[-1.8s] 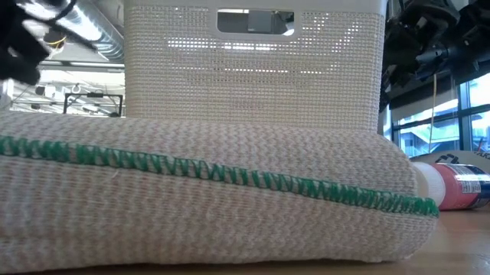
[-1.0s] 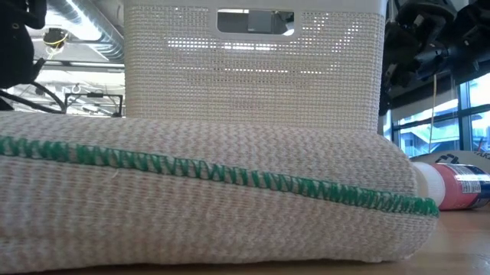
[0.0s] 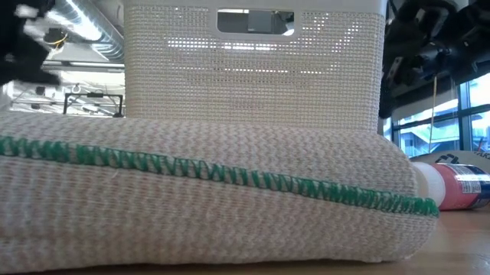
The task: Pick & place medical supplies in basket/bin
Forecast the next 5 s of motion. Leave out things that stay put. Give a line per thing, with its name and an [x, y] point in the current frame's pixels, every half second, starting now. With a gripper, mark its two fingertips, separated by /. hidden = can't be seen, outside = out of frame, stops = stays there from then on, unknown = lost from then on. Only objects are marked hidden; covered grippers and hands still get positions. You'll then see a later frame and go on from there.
left gripper: outside outside [230, 38]/[222, 34] [239, 76]/[228, 76] [229, 110]/[217, 110] [229, 121]/[209, 121] [246, 89]/[223, 89] [252, 57]/[231, 57] [250, 48]/[231, 48] [251, 45]/[232, 45] [253, 42]/[234, 42]
right gripper: [364, 127]/[368, 119] [366, 123]/[370, 116] [367, 120]/[371, 112] [364, 103]/[367, 95] [361, 98]/[366, 90] [355, 95]/[365, 88] [343, 105]/[359, 99] [323, 125]/[345, 123] [316, 144]/[338, 144] [319, 160]/[339, 160] [322, 177]/[341, 177]

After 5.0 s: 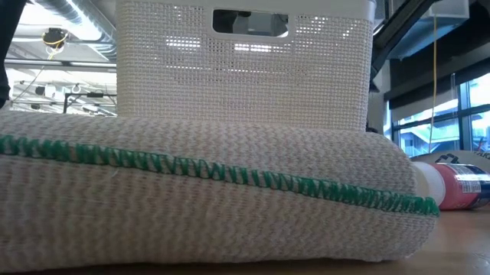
left gripper: [253, 42]/[234, 42] [253, 42]/[234, 42] [253, 42]/[234, 42] outside outside outside outside [256, 17]/[249, 12] [263, 25]/[257, 20] [266, 27]/[261, 21] [267, 27]/[262, 21]
right gripper: [322, 177]/[341, 177] [322, 153]/[339, 153] [318, 120]/[332, 120] [299, 53]/[308, 50] [285, 25]/[292, 20] [276, 14]/[282, 9] [273, 14]/[280, 9] stops

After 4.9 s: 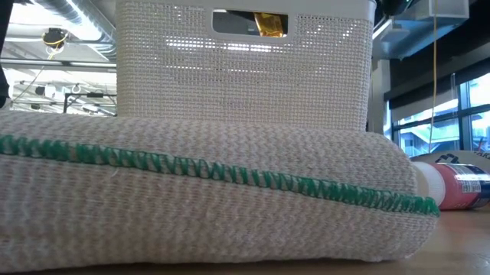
amber pill bottle: [268, 21] [269, 21] [270, 21] [270, 21] [269, 22] [264, 24] [257, 27] [249, 30] hidden hidden hidden
left gripper: [266, 27]/[262, 21] [267, 26]/[263, 21] [268, 25]/[263, 21] [268, 24]/[263, 20] [268, 21]/[262, 17] [263, 23]/[260, 19] [254, 29]/[256, 25] [245, 34]/[253, 31] [246, 72]/[258, 70] [252, 119]/[265, 119] [253, 144]/[268, 144]
right gripper: [269, 15]/[277, 10] [270, 15]/[278, 10] [271, 15]/[279, 10] [273, 15]/[280, 10] [277, 16]/[285, 9] [285, 18]/[292, 8] [292, 20]/[300, 10] [299, 22]/[307, 11] [304, 23]/[312, 11] stops

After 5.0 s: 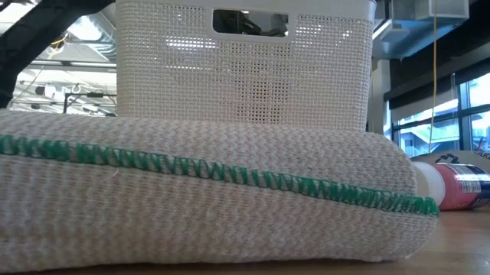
left gripper: [253, 144]/[268, 144] [245, 144]/[277, 144] [247, 134]/[279, 134] [254, 74]/[279, 71] [254, 48]/[274, 42] [249, 45]/[265, 36] [245, 42]/[256, 31] stops
right gripper: [306, 23]/[314, 11] [306, 23]/[318, 14] [318, 57]/[337, 50] [334, 112]/[356, 110] [344, 143]/[368, 143] [350, 159]/[376, 159] [356, 174]/[383, 174] [362, 177]/[387, 177] [367, 181]/[391, 181] [368, 183]/[388, 183] [369, 183]/[384, 183]

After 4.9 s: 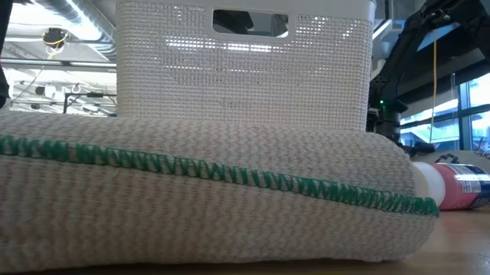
left gripper: [245, 42]/[256, 31] [245, 42]/[256, 31] [245, 42]/[256, 31] [245, 42]/[256, 31] [240, 35]/[249, 23] outside outside outside outside outside outside
right gripper: [369, 183]/[384, 183] [370, 184]/[383, 184] [365, 173]/[378, 173] [333, 105]/[345, 102] [292, 46]/[303, 41] [250, 46]/[260, 46] [218, 96]/[230, 99] [219, 141]/[232, 142] [216, 149]/[239, 149] [214, 109]/[238, 113] [241, 52]/[258, 58]

